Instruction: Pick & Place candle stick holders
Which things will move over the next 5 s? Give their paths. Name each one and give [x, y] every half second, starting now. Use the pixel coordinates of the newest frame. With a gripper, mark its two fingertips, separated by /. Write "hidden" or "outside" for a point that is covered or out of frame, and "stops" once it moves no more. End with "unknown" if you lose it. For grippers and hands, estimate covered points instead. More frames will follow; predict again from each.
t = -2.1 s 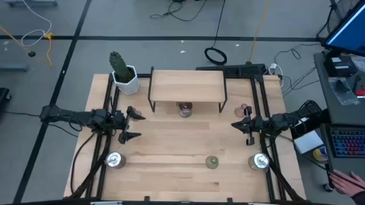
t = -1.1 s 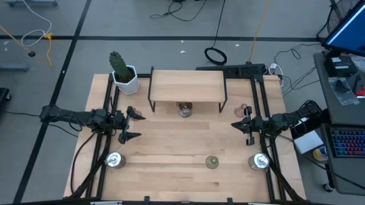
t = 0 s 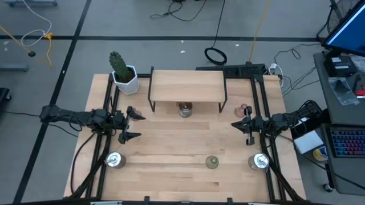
robot's left gripper: [146, 120]/[142, 135] [146, 120]/[142, 135] [146, 119]/[142, 135] [141, 113]/[135, 128] [146, 121]/[143, 133] [139, 144]/[141, 152] [136, 150]/[138, 158] [136, 148]/[141, 155] [126, 152]/[134, 157] [118, 148]/[130, 152] [109, 147]/[123, 153]

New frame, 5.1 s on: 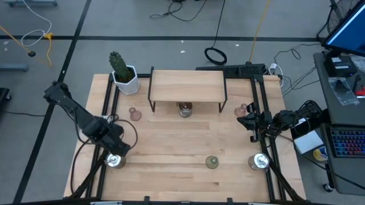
robot's left gripper: [109, 148]/[122, 154] [107, 151]/[120, 158] [109, 151]/[122, 158] [110, 153]/[122, 160] [107, 153]/[120, 162] [107, 154]/[120, 162] [105, 154]/[118, 162] [105, 152]/[118, 160] [106, 152]/[119, 160] stops

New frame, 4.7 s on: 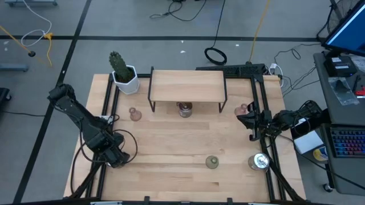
silver-topped glass candle holder: [116, 160] [116, 160] [116, 160] [116, 160] [116, 160] [116, 160] [116, 160] [120, 160] [131, 154] [145, 143] [159, 133]
robot's left gripper: [106, 152]/[120, 160] [108, 153]/[122, 161] [108, 154]/[121, 163] [108, 156]/[120, 165] [108, 156]/[120, 165] [108, 156]/[120, 165] [108, 157]/[118, 165] [113, 157]/[124, 165] [126, 154]/[136, 163] [146, 139]/[154, 149] [156, 127]/[163, 140]

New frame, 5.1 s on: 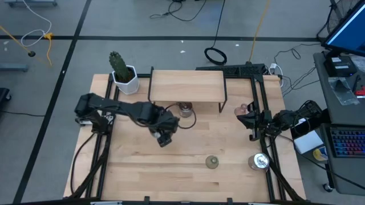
silver-topped glass candle holder: [161, 131] [170, 119] [178, 108] [183, 101] stops
robot's left gripper: [158, 124]/[164, 136] [164, 105]/[172, 117] [173, 97]/[182, 108] [178, 94]/[186, 105] [178, 97]/[186, 108] stops
robot's right gripper: [235, 119]/[235, 119] [235, 119]/[235, 119] [241, 115]/[241, 115] [237, 109]/[237, 106] [211, 105]/[215, 96] [195, 106]/[201, 93] [191, 109]/[195, 95] [187, 110]/[191, 95] [181, 111]/[183, 96] stops

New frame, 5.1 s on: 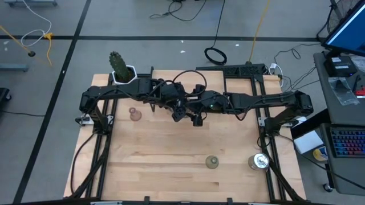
silver-topped glass candle holder: [182, 104] [182, 104] [182, 103] [182, 103] [182, 103] [182, 101] [182, 100] [182, 99] [182, 97] [184, 82] [193, 71]
robot's left gripper: [177, 98]/[184, 110] [176, 97]/[184, 109] [177, 97]/[185, 109] [177, 97]/[185, 109] [180, 98]/[187, 110] [180, 98]/[187, 110] [180, 97]/[188, 110] [178, 95]/[185, 108] [169, 87]/[177, 99] [155, 85]/[166, 97] [151, 94]/[163, 105]
robot's right gripper: [183, 112]/[184, 97] [182, 112]/[184, 97] [182, 113]/[183, 96] [181, 112]/[182, 95] [181, 111]/[183, 94] [182, 108]/[184, 93] [182, 108]/[184, 93] [183, 107]/[185, 92] [183, 104]/[187, 90] [184, 87]/[192, 75] [190, 74]/[201, 63]

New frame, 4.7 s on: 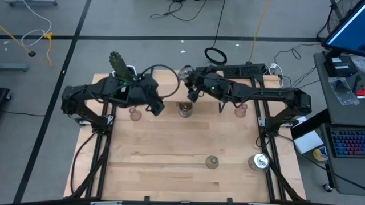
silver-topped glass candle holder: [186, 75] [197, 68] [204, 67] [207, 70] [210, 72] [209, 75] [208, 77] [208, 80] [209, 79] [211, 78] [213, 77]
robot's left gripper: [152, 86]/[164, 98] [150, 98]/[161, 108] [151, 103]/[162, 112] [152, 104]/[162, 113] [152, 103]/[162, 112] [153, 104]/[162, 114] stops
robot's right gripper: [186, 81]/[194, 70] [193, 73]/[204, 63] [203, 73]/[213, 68] [201, 75]/[212, 70] [201, 78]/[213, 75] [201, 79]/[213, 77] [200, 80]/[214, 77] [199, 80]/[213, 77] [201, 77]/[215, 74] [203, 75]/[217, 71] [204, 73]/[218, 70]

